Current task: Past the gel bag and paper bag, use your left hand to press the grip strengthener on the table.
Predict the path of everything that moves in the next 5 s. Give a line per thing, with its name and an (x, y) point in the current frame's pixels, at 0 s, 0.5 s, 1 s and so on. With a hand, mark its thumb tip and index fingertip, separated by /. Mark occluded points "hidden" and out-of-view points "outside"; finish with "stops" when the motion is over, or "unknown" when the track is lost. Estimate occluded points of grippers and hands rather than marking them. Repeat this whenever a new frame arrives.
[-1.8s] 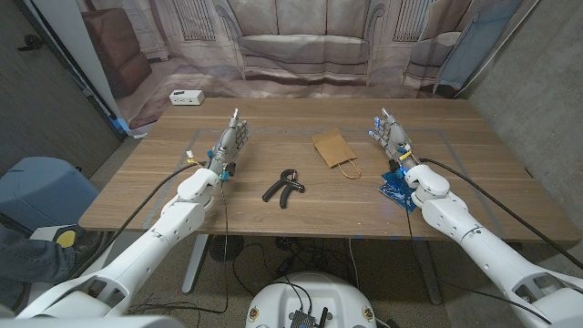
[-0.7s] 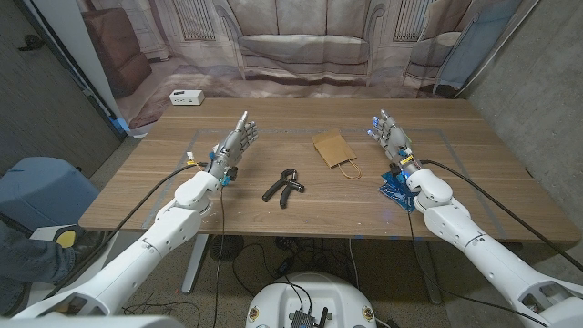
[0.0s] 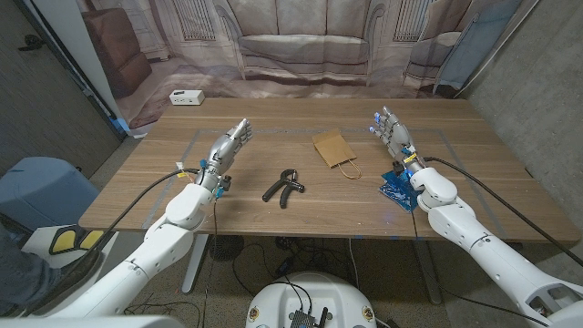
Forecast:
left robot hand: (245, 119)/(250, 125) (249, 132)/(245, 134) (253, 145)/(241, 143) (257, 154)/(240, 149) (267, 161)/(244, 154) (271, 168)/(245, 158) (273, 172)/(249, 158) (276, 176)/(253, 158) (278, 179)/(257, 160) (280, 182)/(261, 163) (282, 184)/(265, 166)
right robot hand: (384, 107)/(376, 114) (388, 105)/(378, 112) (392, 102)/(380, 110) (397, 103)/(384, 109) (403, 105)/(389, 111) (405, 107)/(392, 112) (407, 107)/(393, 113) stops

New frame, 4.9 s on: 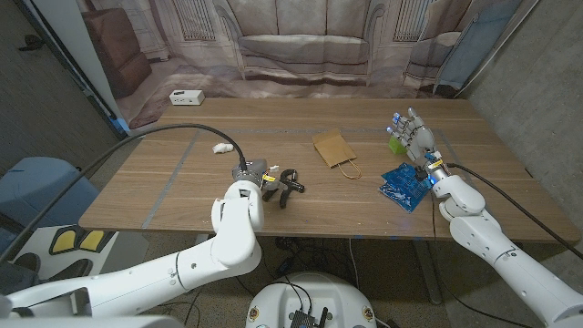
left robot hand: (281, 184)/(264, 166) (282, 186)/(268, 168) (283, 187)/(271, 170) (283, 189)/(272, 171) (284, 190)/(272, 174) (284, 193)/(272, 178) (285, 195)/(272, 181) stops

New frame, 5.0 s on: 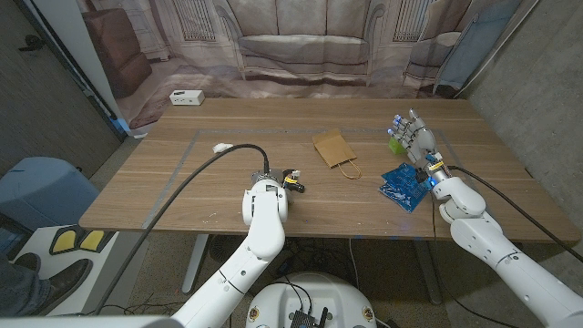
black grip strengthener: (285, 186) (285, 186) (286, 187) (286, 187) (282, 186) (279, 183) (278, 177) (279, 170) stops
left robot hand: (284, 197)/(272, 185) (284, 196)/(273, 185) (284, 196)/(273, 185) (283, 196)/(273, 185) (280, 195)/(271, 183) (277, 191)/(268, 178) (277, 185)/(268, 171) (277, 181)/(268, 166) (276, 179)/(268, 163) stops

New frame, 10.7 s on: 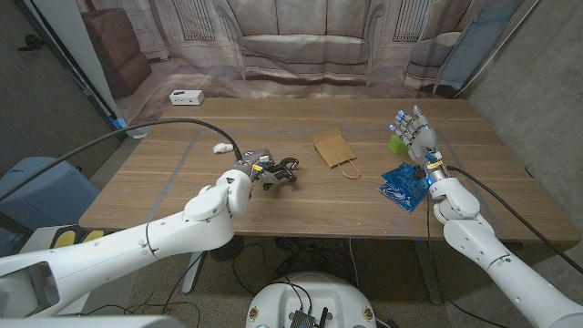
black grip strengthener: (280, 170) (279, 172) (279, 173) (279, 175) (279, 178) (279, 180) (278, 182) (278, 186) stops
left robot hand: (278, 181)/(271, 163) (277, 183)/(271, 164) (275, 185)/(271, 166) (276, 185)/(272, 166) (277, 186)/(273, 167) (276, 188)/(273, 169) (276, 192)/(271, 173) (275, 197)/(270, 177) (275, 196)/(269, 175) (274, 190)/(267, 169) (275, 180)/(266, 161)

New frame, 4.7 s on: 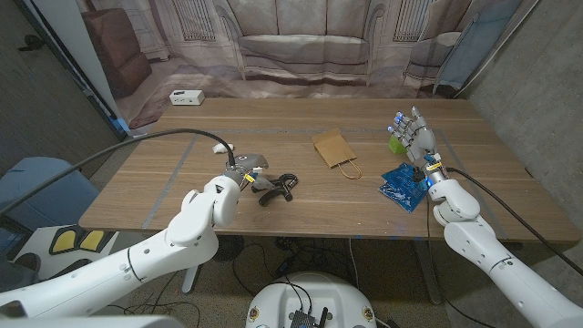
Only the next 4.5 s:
left robot hand: (274, 188)/(267, 167) (275, 176)/(265, 157) (275, 163)/(263, 147) (276, 151)/(261, 138) (276, 135)/(265, 129) (276, 118)/(270, 121) (274, 103)/(273, 113) (265, 97)/(267, 105) (258, 97)/(261, 106) (254, 95)/(258, 103)

